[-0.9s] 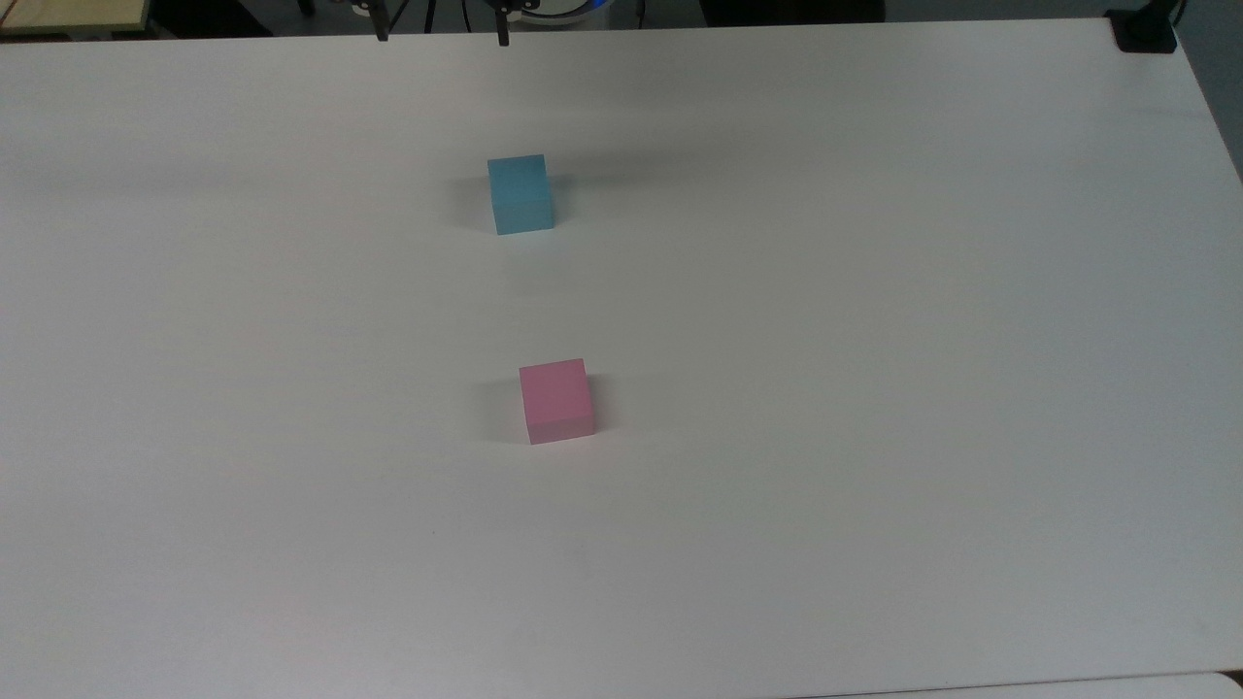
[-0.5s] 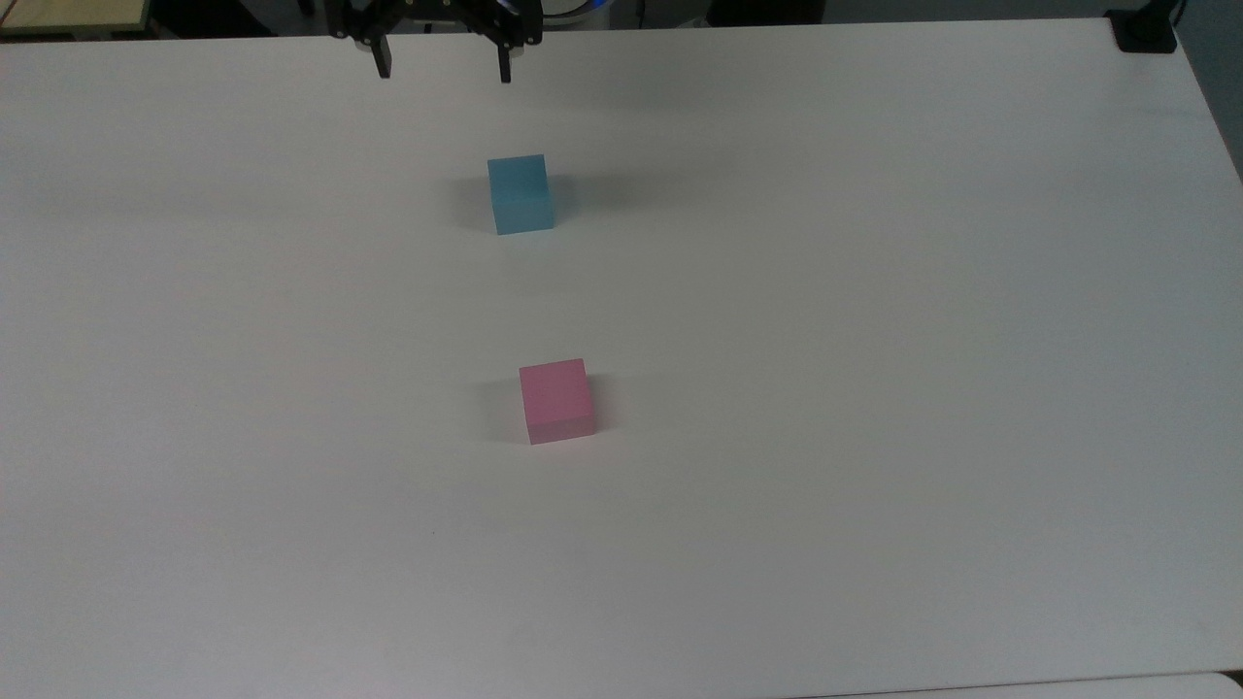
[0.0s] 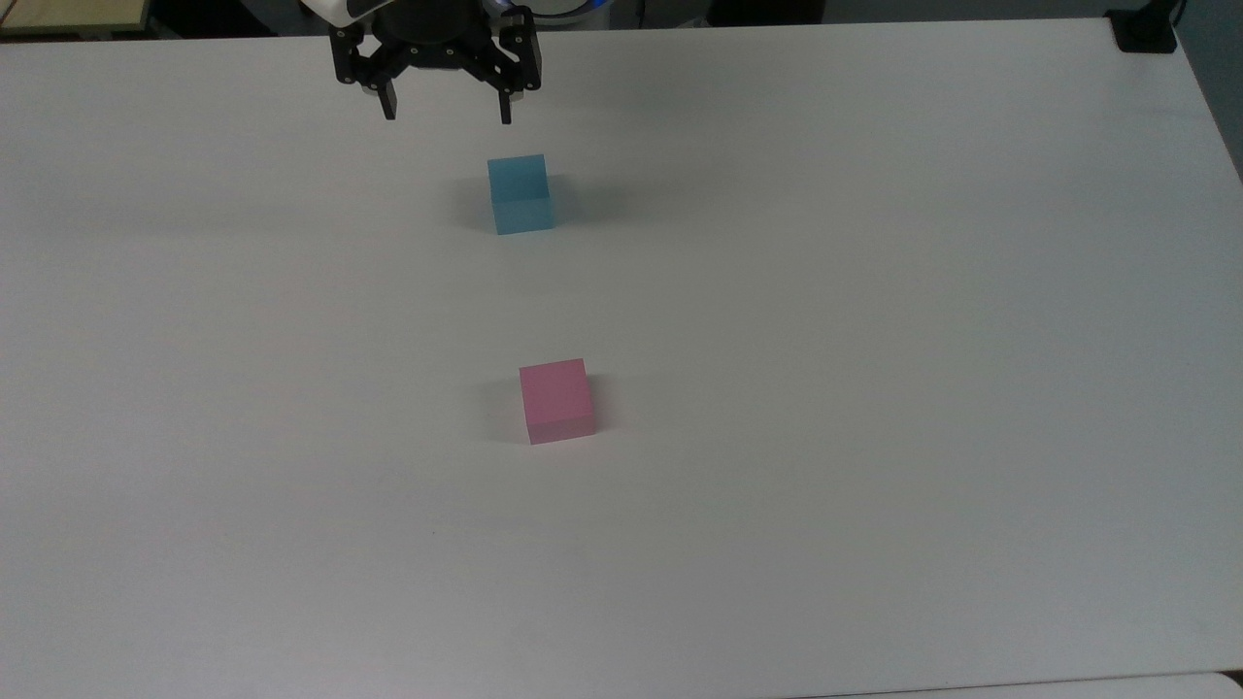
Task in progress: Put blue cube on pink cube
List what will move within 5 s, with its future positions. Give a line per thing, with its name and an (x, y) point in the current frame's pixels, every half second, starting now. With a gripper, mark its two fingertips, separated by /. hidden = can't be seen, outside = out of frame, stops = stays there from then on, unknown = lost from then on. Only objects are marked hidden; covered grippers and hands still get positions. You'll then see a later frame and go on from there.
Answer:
blue cube: (521, 194) (521, 194) (521, 194) (521, 194) (518, 186) (511, 155) (516, 200) (522, 326) (529, 345) (538, 361) (538, 367)
gripper: (396, 110)/(501, 113) (436, 113)/(530, 113) (463, 156)/(546, 149) (489, 200)/(564, 188) (498, 203)/(548, 194) (481, 155)/(539, 147) (485, 209)/(548, 201) (490, 338)/(553, 332) (499, 352)/(561, 345) (509, 368)/(570, 363) (510, 372)/(572, 367)

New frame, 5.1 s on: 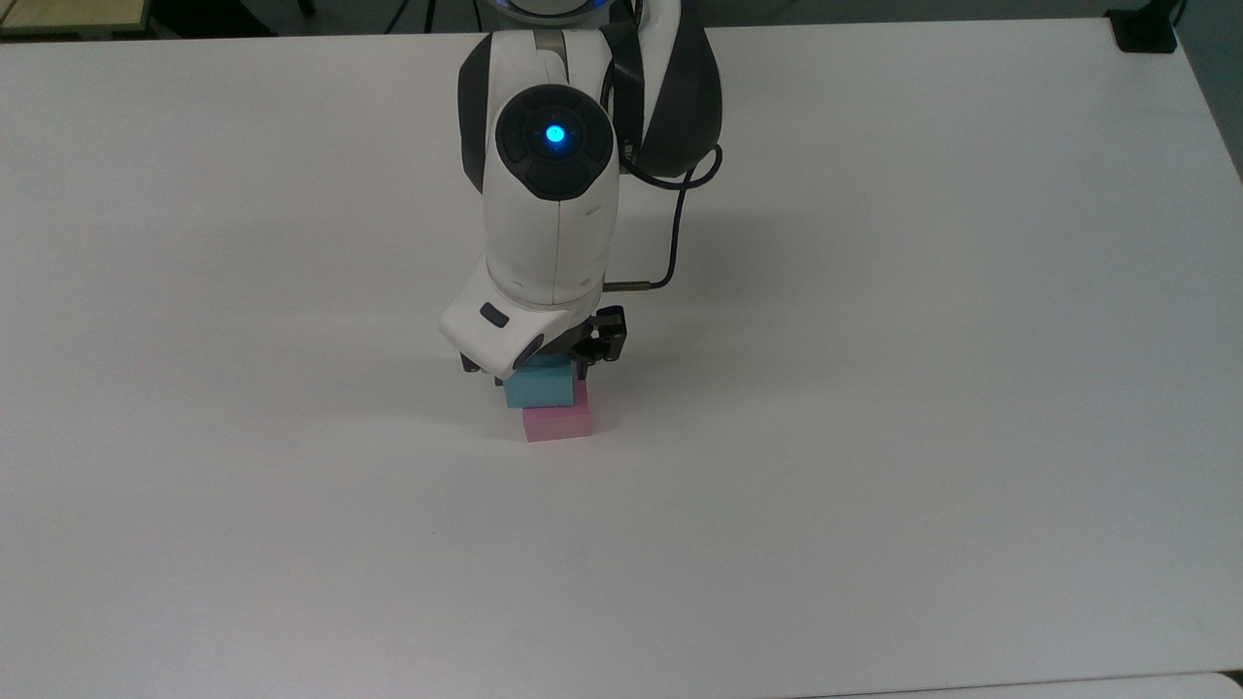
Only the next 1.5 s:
gripper: (506, 371)/(576, 366) (488, 354)/(583, 349) (435, 137)/(544, 141) (450, 79)/(556, 82)

